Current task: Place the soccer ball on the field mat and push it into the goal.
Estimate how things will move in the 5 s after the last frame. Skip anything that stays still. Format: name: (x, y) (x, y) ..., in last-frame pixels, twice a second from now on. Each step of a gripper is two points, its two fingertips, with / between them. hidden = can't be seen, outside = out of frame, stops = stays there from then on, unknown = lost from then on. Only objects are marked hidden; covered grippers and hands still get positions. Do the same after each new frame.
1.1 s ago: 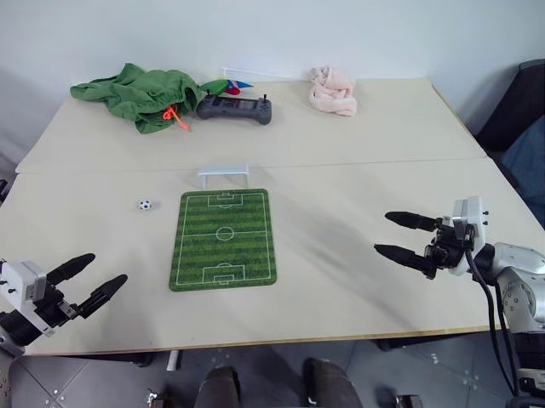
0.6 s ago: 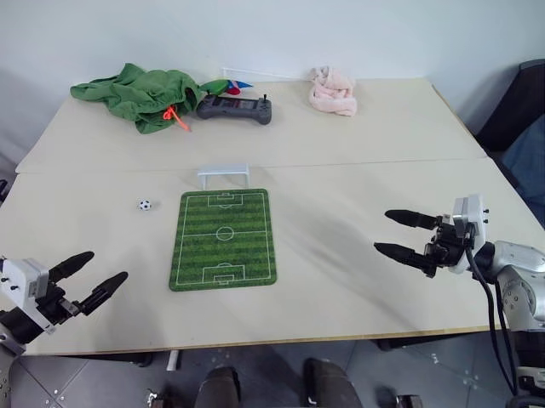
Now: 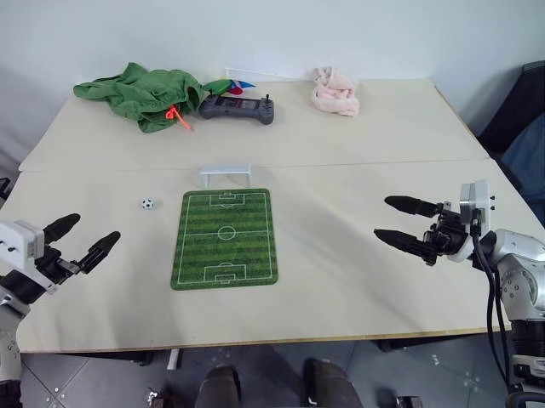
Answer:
small soccer ball: (148, 204) (148, 204) (148, 203) (150, 204) (165, 225) (208, 262) (223, 268) (229, 268) (232, 269) (236, 267) (238, 271)
green soccer field mat: (226, 238) (226, 238) (227, 238) (230, 237) (228, 238) (231, 236) (233, 236) (237, 236) stops
left gripper: (80, 216)/(119, 234) (109, 206)/(143, 217) (136, 199)/(163, 205) (149, 201)/(160, 205) (168, 221)/(176, 230) (211, 257)/(217, 269) (227, 263)/(232, 275) (233, 261)/(237, 275) (236, 262)/(240, 276) (241, 261)/(244, 275) (243, 263)/(247, 280)
right gripper: (384, 200)/(374, 231) (390, 202)/(379, 234) (398, 206)/(384, 237) (400, 204)/(386, 235) (389, 197)/(379, 230) (373, 207)/(368, 243) (368, 214)/(363, 250) stops

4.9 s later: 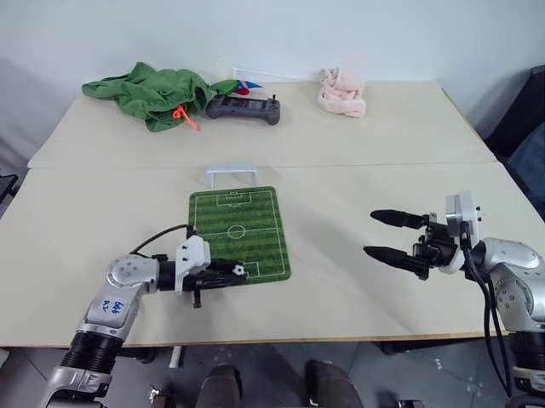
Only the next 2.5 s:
small soccer ball: (238, 270) (238, 272) (236, 273) (238, 254) (239, 207) (238, 173)
left gripper: (244, 264)/(247, 278) (241, 256)/(247, 289) (234, 240)/(239, 271) (232, 259)/(233, 272) (229, 226)/(232, 233) (224, 210)/(227, 214)
right gripper: (370, 214)/(364, 248) (371, 214)/(364, 248) (373, 213)/(365, 247) (378, 213)/(369, 247) (385, 216)/(374, 249) (387, 212)/(376, 246)

